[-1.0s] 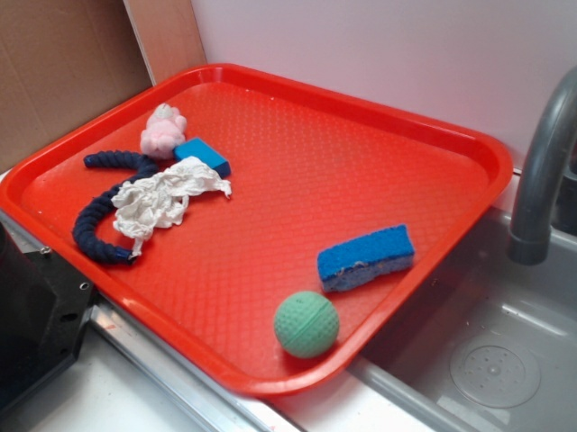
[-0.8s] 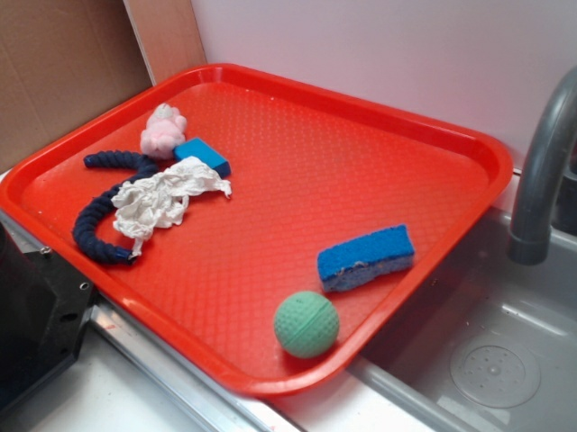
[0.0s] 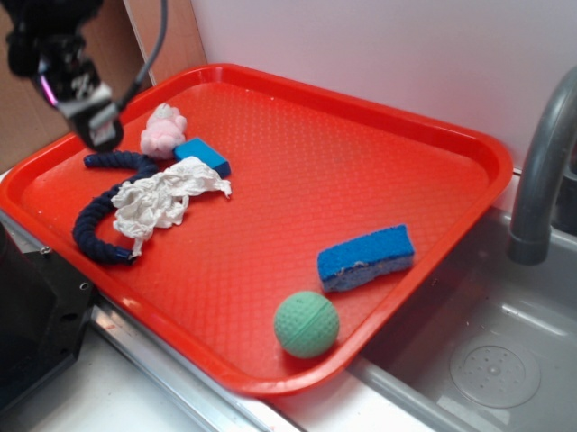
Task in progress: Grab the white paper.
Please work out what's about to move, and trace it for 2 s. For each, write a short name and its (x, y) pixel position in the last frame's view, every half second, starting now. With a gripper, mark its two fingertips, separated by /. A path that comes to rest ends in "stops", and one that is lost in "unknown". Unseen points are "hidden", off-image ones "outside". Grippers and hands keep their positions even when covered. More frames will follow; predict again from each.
crumpled white paper: (165, 196) (165, 196) (165, 198) (156, 186) (129, 144)
robot's right gripper: (82, 106)/(119, 136) (147, 172)/(156, 211) (194, 185)/(205, 221) (188, 184)/(195, 199) (161, 68)/(172, 75)

